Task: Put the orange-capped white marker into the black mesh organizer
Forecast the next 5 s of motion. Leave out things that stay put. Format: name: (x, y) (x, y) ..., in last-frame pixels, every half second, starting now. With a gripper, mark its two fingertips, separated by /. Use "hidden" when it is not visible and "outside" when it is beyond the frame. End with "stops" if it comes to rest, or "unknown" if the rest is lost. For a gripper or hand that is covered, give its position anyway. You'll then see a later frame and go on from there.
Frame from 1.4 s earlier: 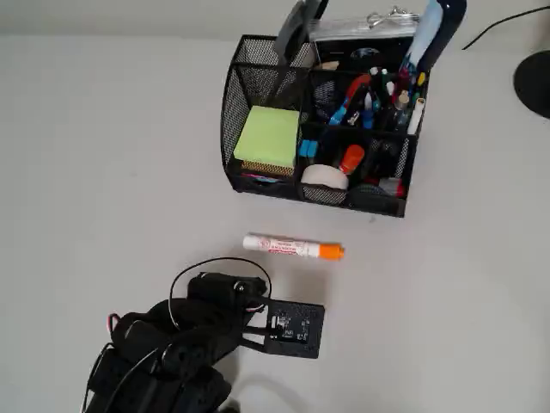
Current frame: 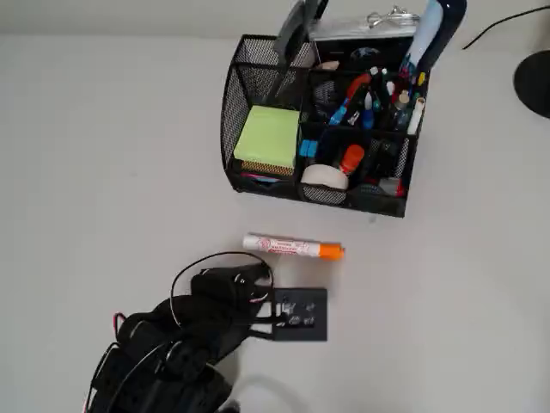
orange-capped white marker: (294, 247) (294, 247) (294, 247) (290, 252) (297, 193) (313, 90) (317, 75) (306, 93) (313, 87) stops
gripper: (271, 290)/(272, 280) (287, 281)/(295, 249) (303, 268)/(314, 241) (300, 262)/(303, 253) (289, 211)/(288, 200) (331, 67)/(322, 55) (361, 68)/(350, 60) (353, 100)/(313, 81) (347, 50)/(298, 6) (306, 217)/(306, 217) (274, 300)/(274, 300)

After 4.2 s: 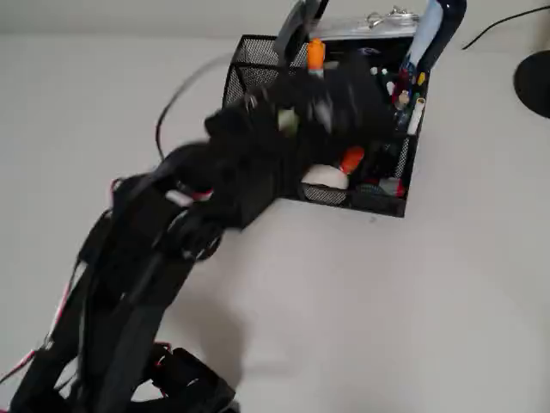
gripper: (337, 101)/(332, 87) (290, 269)/(290, 269) (274, 300)/(274, 300) stops

